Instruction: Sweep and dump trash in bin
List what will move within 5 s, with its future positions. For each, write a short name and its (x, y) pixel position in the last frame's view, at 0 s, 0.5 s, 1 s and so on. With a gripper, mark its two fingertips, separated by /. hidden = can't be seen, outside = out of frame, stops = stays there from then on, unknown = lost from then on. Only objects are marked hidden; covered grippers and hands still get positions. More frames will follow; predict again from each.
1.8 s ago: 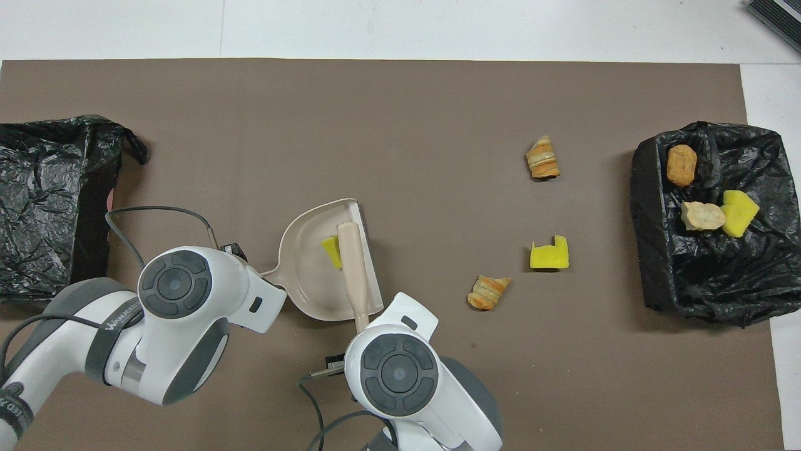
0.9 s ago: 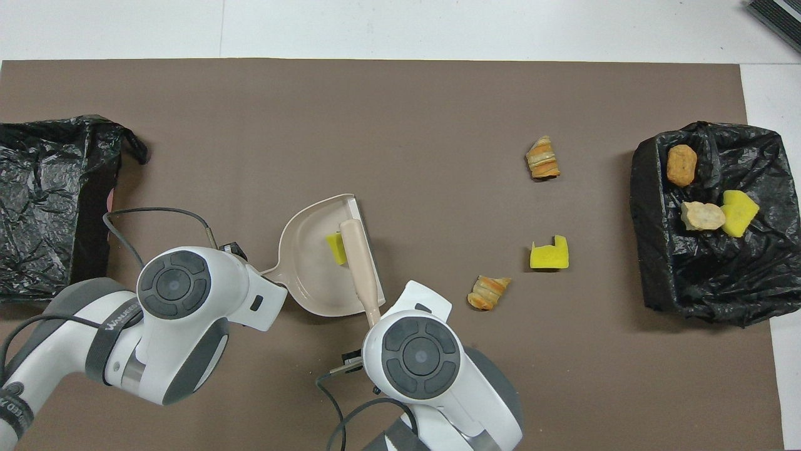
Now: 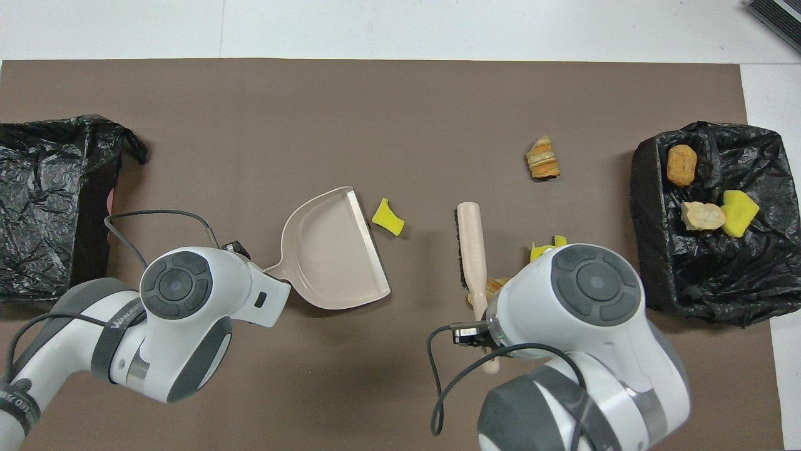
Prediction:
beige hand brush: (477, 283) (514, 281) (601, 310) (576, 321) (515, 297) (483, 270) (427, 263) (395, 277) (367, 291) (387, 298) (499, 326)
small yellow-green sponge piece: (387, 218) (387, 218) (387, 218) (387, 218) (387, 218) (387, 218) (378, 221) (345, 236) (311, 251) stops
notched yellow-green sponge piece: (549, 254) (549, 254) (549, 254) (549, 254) (495, 234) (464, 221) (408, 224) (363, 229) (320, 234) stops
tapered croissant piece: (488, 292) (488, 292) (488, 292) (488, 292) (478, 288) (472, 277) hidden hidden (468, 284) stops
robot's right gripper: (491, 340)/(476, 341) (568, 337)/(553, 336) (614, 362)/(600, 359) (583, 375)/(569, 371) (508, 350)/(495, 346) (464, 310)/(452, 306) (413, 314)/(400, 312) (378, 339)/(365, 339) (402, 351)/(387, 352) (470, 361)/(456, 359) (504, 380)/(490, 376)

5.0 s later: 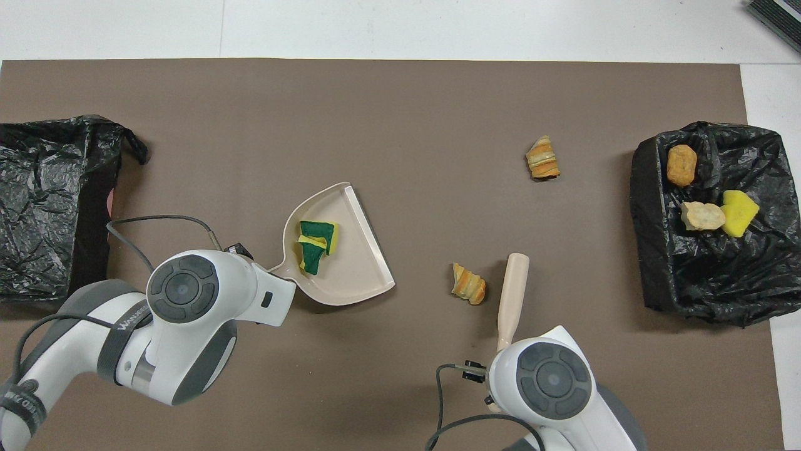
beige dustpan: (323, 249) (323, 249) (327, 256) (333, 265) (328, 254) (332, 246) (332, 244) (332, 244) (332, 244) (331, 248) (328, 258)
beige hand brush: (506, 328) (494, 334) (443, 322) (374, 326) (399, 303) (447, 273) (523, 217) (572, 179) (552, 181) (491, 209) (418, 248)
small yellow-green sponge piece: (312, 254) (312, 254) (314, 261) (314, 271) (310, 262) (314, 253) (314, 253) (314, 253) (314, 253) (314, 257) (312, 269)
notched yellow-green sponge piece: (319, 236) (319, 236) (322, 242) (324, 251) (320, 242) (323, 233) (323, 232) (323, 232) (323, 232) (322, 236) (318, 248)
tapered croissant piece: (468, 284) (468, 284) (427, 272) (353, 258) (353, 248) (355, 236) (355, 236) (355, 236) (355, 236) (354, 238) (350, 248)
striped croissant piece: (542, 159) (542, 159) (542, 159) (542, 159) (542, 159) (542, 159) hidden (542, 159) (518, 170) (467, 194) (398, 230)
robot's left gripper: (263, 286)/(257, 272) (264, 287)/(258, 273) (272, 301)/(266, 287) (273, 301)/(267, 286) (270, 293)/(263, 279) (275, 284)/(268, 271) (275, 284)/(268, 271) (275, 284)/(268, 271) (275, 284)/(268, 271) (274, 286)/(267, 273) (275, 306)/(267, 293)
robot's right gripper: (505, 382)/(491, 378) (472, 375)/(459, 371) (415, 360)/(402, 358) (384, 382)/(371, 383) (420, 356)/(406, 359) (470, 321)/(457, 324) (545, 260)/(532, 262) (608, 209)/(595, 212) (589, 214)/(577, 218) (514, 246)/(502, 250) (431, 295)/(418, 299)

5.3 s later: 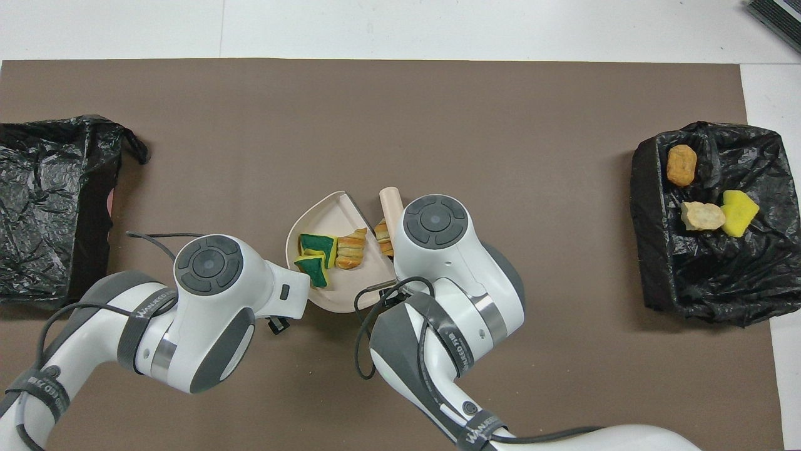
beige dustpan: (328, 259) (328, 261) (321, 256) (305, 245) (285, 228) (158, 196) (104, 198) hidden hidden hidden hidden
beige hand brush: (404, 258) (384, 274) (382, 304) (382, 310) (394, 313) (374, 362) (366, 373) (370, 382) (373, 384) (373, 376) (372, 373)
small yellow-green sponge piece: (312, 271) (312, 272) (305, 266) (290, 255) (268, 240) (143, 214) (87, 215) hidden hidden hidden (9, 168)
notched yellow-green sponge piece: (318, 249) (318, 251) (311, 245) (293, 234) (268, 219) (137, 189) (82, 190) hidden hidden hidden (40, 158)
tapered croissant piece: (350, 249) (349, 252) (342, 249) (325, 236) (302, 217) (174, 178) (122, 180) hidden (5, 198) (10, 200) (12, 200)
striped croissant piece: (388, 237) (370, 244) (356, 257) (340, 249) (321, 228) (196, 184) (145, 189) (44, 208) (13, 221) (21, 225) (21, 225)
robot's left gripper: (274, 307)/(266, 294) (274, 307)/(266, 294) (273, 305)/(264, 293) (262, 298)/(252, 286) (228, 280)/(216, 270) (111, 268)/(95, 260) outside outside outside outside outside
robot's right gripper: (422, 308)/(409, 311) (408, 343)/(393, 347) (411, 356)/(396, 360) (402, 362)/(386, 365) (411, 379)/(396, 380) (383, 425)/(368, 425) (370, 436)/(356, 436) (380, 438)/(366, 438) (382, 433)/(369, 433) (386, 428)/(354, 428) (413, 373)/(379, 369)

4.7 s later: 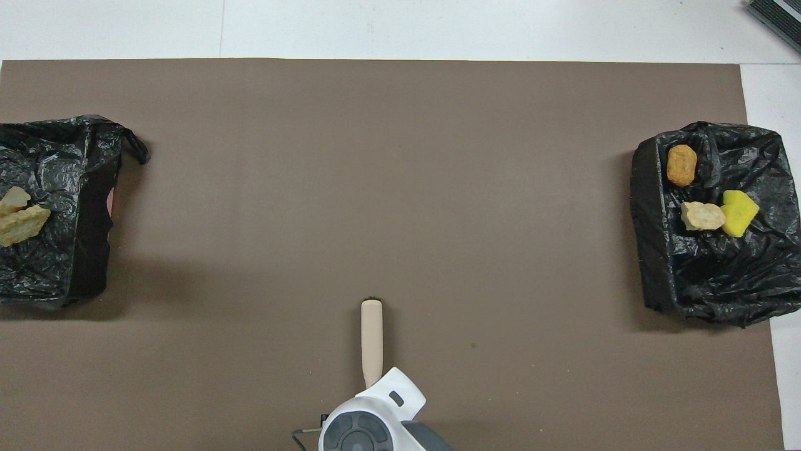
beige dustpan: hidden hidden hidden (19, 119) (82, 123) (272, 144) (371, 172) (386, 185) (402, 200) stops
robot's left gripper: outside outside outside outside (93, 199)/(71, 192) (280, 222)/(261, 220) (376, 237)/(359, 236) (399, 255)/(384, 254) (404, 258)/(388, 257) (390, 230)/(342, 233) (314, 203)/(261, 207)
robot's right gripper: (386, 417)/(354, 416) (448, 355)/(406, 348) (590, 278)/(527, 269) (673, 239)/(600, 230) (721, 216)/(641, 204) (732, 205)/(654, 196) (725, 218)/(649, 209) (715, 221)/(640, 213) (714, 218)/(640, 214) (712, 216)/(638, 213) (726, 215)/(651, 210)

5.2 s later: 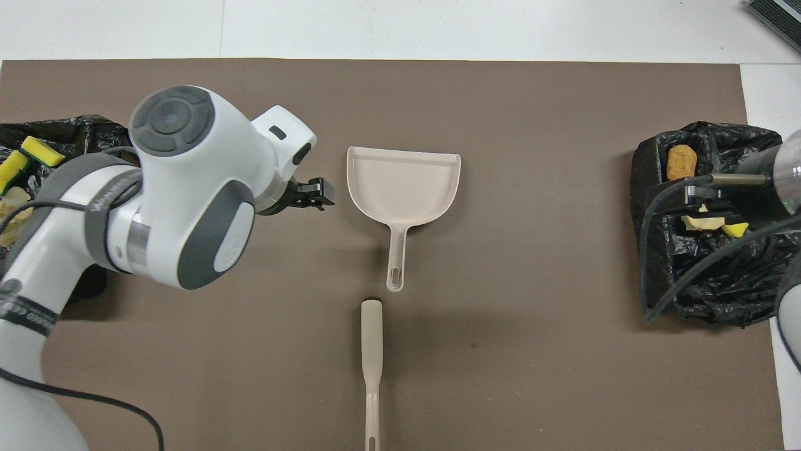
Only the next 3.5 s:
robot's left gripper: (282, 207)/(228, 210) (207, 242)/(153, 240) (130, 253)/(76, 251) (63, 239)/(2, 236) (29, 232)/outside (35, 227)/outside stops
robot's right gripper: (726, 215)/(652, 210) (730, 215)/(655, 209) (730, 222)/(654, 217) (730, 227)/(654, 219) stops

